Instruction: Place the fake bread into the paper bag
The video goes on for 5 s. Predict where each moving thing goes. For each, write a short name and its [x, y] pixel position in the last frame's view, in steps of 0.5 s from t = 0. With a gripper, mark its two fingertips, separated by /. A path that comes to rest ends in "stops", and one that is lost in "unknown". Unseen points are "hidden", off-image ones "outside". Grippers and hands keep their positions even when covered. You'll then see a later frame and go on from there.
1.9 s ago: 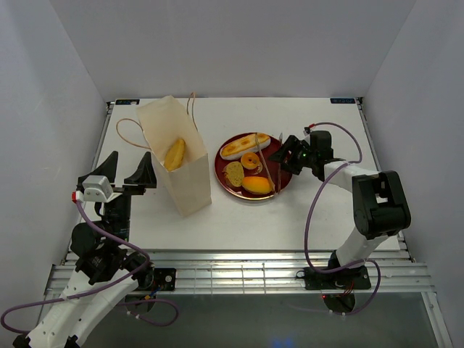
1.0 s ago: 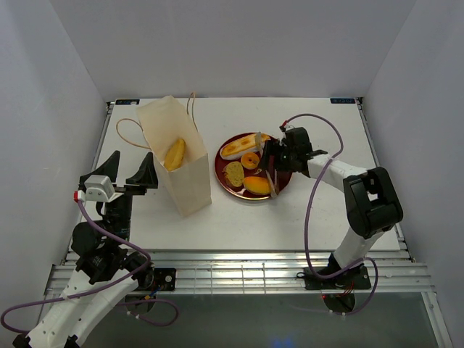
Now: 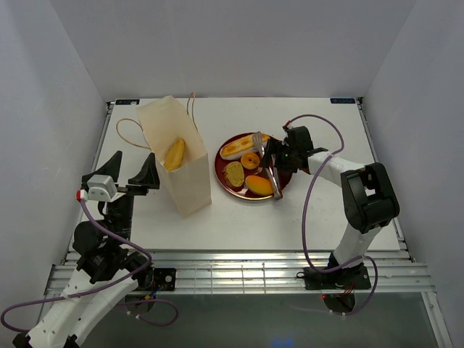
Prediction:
metal tongs: [268, 165] [269, 165] [269, 166] [270, 164] [269, 164] [270, 163] [272, 155] [273, 159] [274, 161] [275, 160] [274, 156]
robot's right gripper: [260, 165]/[279, 168] [261, 165]/[277, 169] [261, 168]/[275, 171] [262, 165]/[274, 168] [262, 166]/[270, 169] [264, 164]/[269, 167] [265, 157]/[273, 161] [266, 159]/[274, 165] [267, 162]/[276, 168] [268, 160]/[277, 166] [266, 156]/[274, 162]

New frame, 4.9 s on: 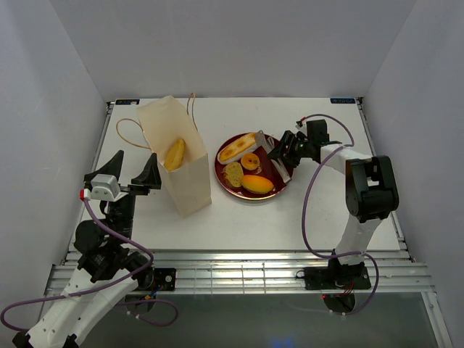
metal tongs: [274, 156] [273, 155] [273, 157] [274, 150] [276, 147] [280, 139] [285, 133] [289, 121] [294, 112] [289, 110] [256, 119]
long white toasted bread: [240, 148] [240, 148] [240, 148] [239, 144] [240, 142] [246, 138] [250, 136] [249, 118] [245, 100] [235, 96] [201, 115]
robot's left gripper: [123, 149]/[155, 152] [123, 149]/[155, 152] [122, 149]/[154, 152] [121, 150]/[153, 152] [120, 150]/[152, 152] [117, 151]/[150, 153] [116, 151]/[148, 153] [111, 153]/[143, 153] [114, 153]/[146, 153] stops
robot's right gripper: [267, 157]/[275, 163] [265, 156]/[273, 162] [267, 158]/[272, 161] [268, 155]/[272, 158] [270, 148]/[273, 150] [275, 141]/[278, 143] [278, 135]/[281, 136] [283, 122]/[286, 122] [291, 114]/[293, 113] [289, 114]/[291, 113] [252, 127]/[254, 125]

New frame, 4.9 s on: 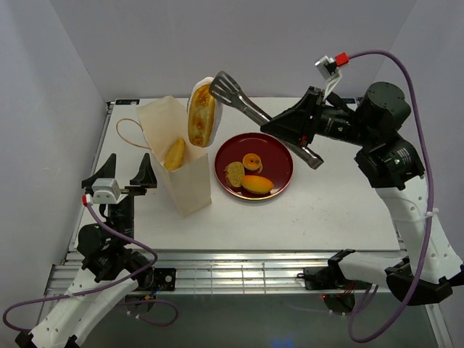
metal tongs: [261, 118] [229, 127] [215, 126] [205, 119] [199, 113] [224, 117] [259, 143] [273, 174] [290, 187] [292, 198] [292, 201]
long white toasted bread: [204, 112] [178, 128] [174, 131] [171, 142] [168, 151] stops
robot's right gripper: [260, 126]/[261, 124] [226, 133]/[227, 132] [210, 132]/[212, 131] [197, 125]/[202, 121] [195, 121]/[201, 117] [219, 125]/[226, 119] [256, 151]/[264, 146] [266, 179]/[275, 176] [282, 189]/[293, 189] [285, 199]/[295, 201] [284, 201]/[295, 203]

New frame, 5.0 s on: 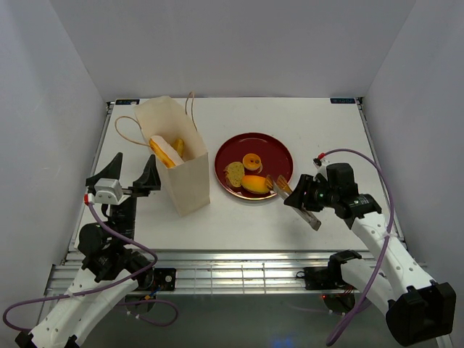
metal tongs: [292, 202] [291, 203] [291, 204] [289, 205] [287, 205] [287, 199] [289, 171] [291, 137] [252, 119] [214, 111] [203, 115]
oval orange bread roll: [257, 184] [257, 184] [257, 184] [256, 184] [254, 184] [250, 180] [247, 148] [241, 105] [194, 91] [161, 90] [156, 101]
robot's right gripper: [284, 201]/[295, 203] [284, 204]/[294, 206] [282, 204]/[292, 207] [281, 206]/[291, 208] [281, 205]/[286, 207] [279, 202]/[283, 203] [282, 172]/[285, 173] [287, 139]/[290, 138] [246, 127]/[248, 125] [209, 116]/[212, 114] [199, 121]/[202, 119]

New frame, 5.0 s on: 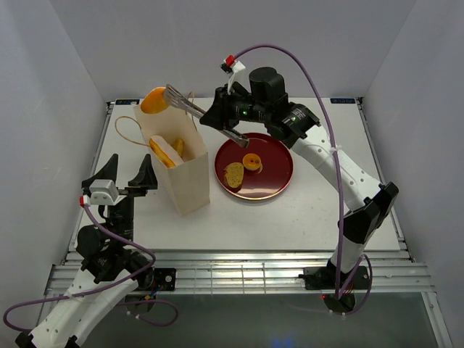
metal tongs: [203, 115] [201, 120] [199, 120] [197, 117] [200, 114] [234, 124] [281, 168] [294, 180] [308, 193] stops
oval orange bread roll: [156, 101] [154, 108] [152, 111] [168, 138] hidden hidden hidden hidden hidden hidden hidden
robot's right gripper: [199, 121]/[203, 119] [196, 125]/[201, 123] [194, 127]/[201, 123] [193, 125]/[199, 121] [191, 123]/[196, 119] [226, 128]/[232, 123] [278, 169]/[285, 168] [306, 186]/[312, 188] [302, 193]/[310, 196] [298, 189]/[311, 194] [297, 186]/[313, 192]

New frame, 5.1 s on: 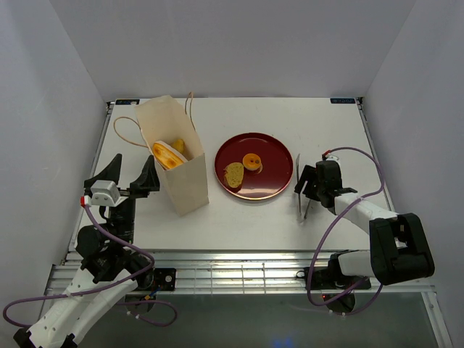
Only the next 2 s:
robot's left gripper: [121, 153]/[152, 154] [121, 153]/[152, 154] [123, 152]/[155, 152] [122, 132]/[154, 127] [137, 139]/[169, 135]
robot's right gripper: [297, 186]/[313, 192] [297, 186]/[315, 193] [298, 165]/[319, 172] [302, 120]/[326, 123] [304, 129]/[328, 133]

